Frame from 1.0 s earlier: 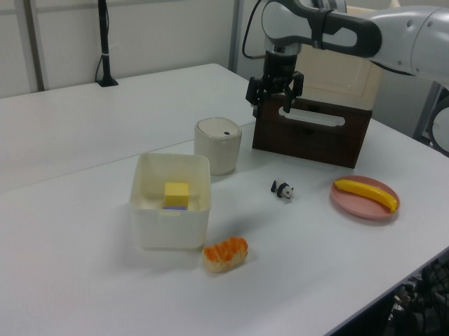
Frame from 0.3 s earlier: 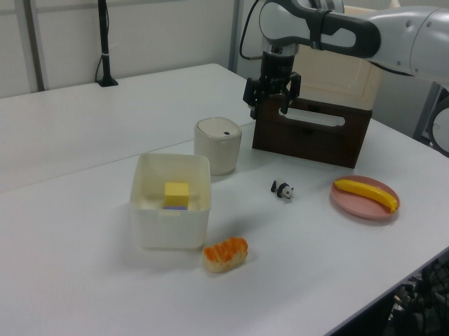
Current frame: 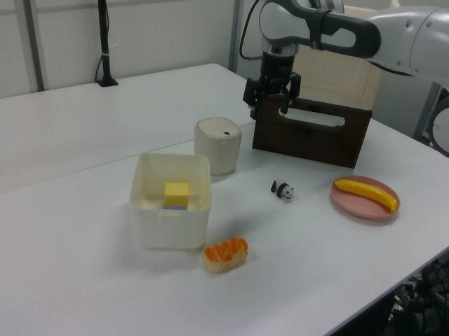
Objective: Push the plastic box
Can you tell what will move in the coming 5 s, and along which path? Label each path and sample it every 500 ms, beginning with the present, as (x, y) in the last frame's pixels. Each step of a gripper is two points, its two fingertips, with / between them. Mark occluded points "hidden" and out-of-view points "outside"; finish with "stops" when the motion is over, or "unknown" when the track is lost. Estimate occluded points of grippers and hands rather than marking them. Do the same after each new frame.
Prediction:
translucent white plastic box: (171, 200) (171, 200) (171, 200) (171, 200) (171, 200) (164, 200) (150, 199) (147, 197) stops
gripper: (283, 113)/(255, 118) (280, 114)/(258, 123) (273, 120)/(267, 134) (254, 142)/(254, 158) (235, 165)/(238, 182) (213, 184)/(213, 204) (199, 186)/(195, 207) (195, 171)/(192, 195) (198, 162)/(195, 186) (246, 125)/(229, 142) (285, 115)/(260, 126)

